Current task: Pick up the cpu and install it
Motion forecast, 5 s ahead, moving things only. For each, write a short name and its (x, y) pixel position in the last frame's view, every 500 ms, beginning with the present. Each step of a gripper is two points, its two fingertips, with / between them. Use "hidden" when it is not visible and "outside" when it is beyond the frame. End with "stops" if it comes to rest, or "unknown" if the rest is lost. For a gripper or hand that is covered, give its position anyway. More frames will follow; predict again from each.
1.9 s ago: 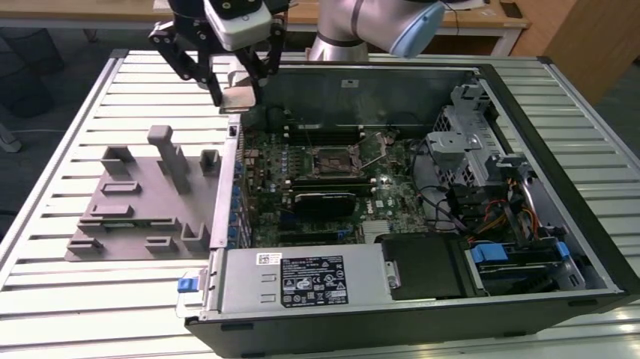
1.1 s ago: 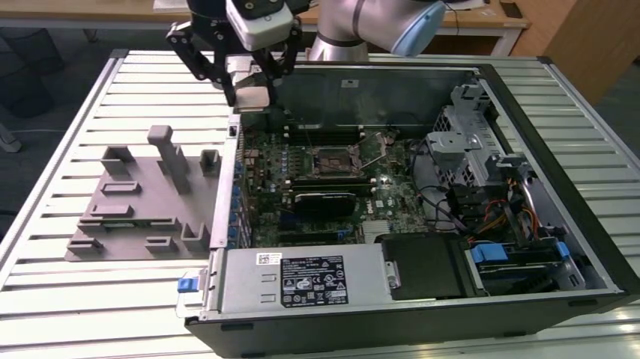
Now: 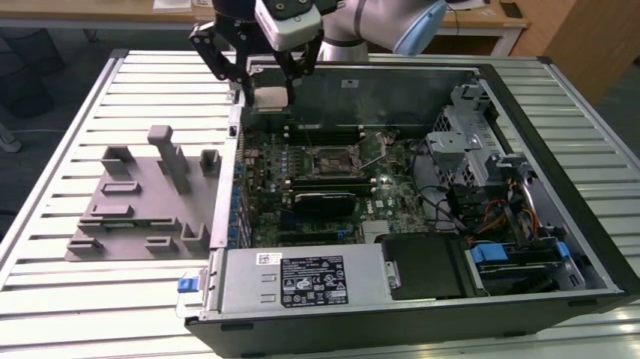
square silver CPU: (271, 98) (280, 98) (287, 102) (296, 107) (305, 113) (314, 118) (324, 123) (332, 127) (335, 131) stops
gripper: (290, 107)/(256, 109) (299, 108)/(266, 109) (306, 112)/(273, 113) (313, 117)/(280, 118) (322, 122)/(290, 123) (331, 126)/(299, 128) (340, 130)/(309, 132) (347, 134)/(317, 136) (349, 138)/(320, 139) stops

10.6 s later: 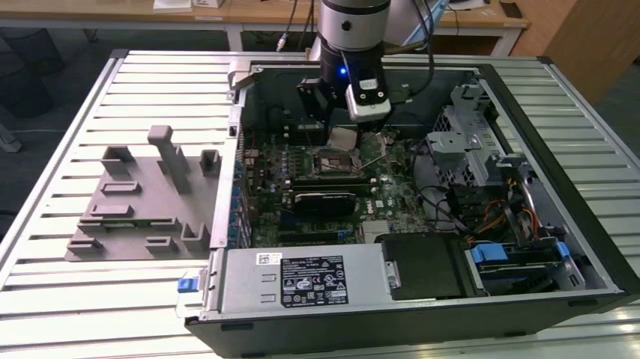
gripper: (356, 149)/(329, 143) (356, 150)/(330, 142) (355, 151)/(330, 142) (355, 152)/(331, 142) (354, 153)/(332, 141) (354, 155)/(333, 141) (353, 156)/(333, 141) (352, 157)/(334, 141) stops

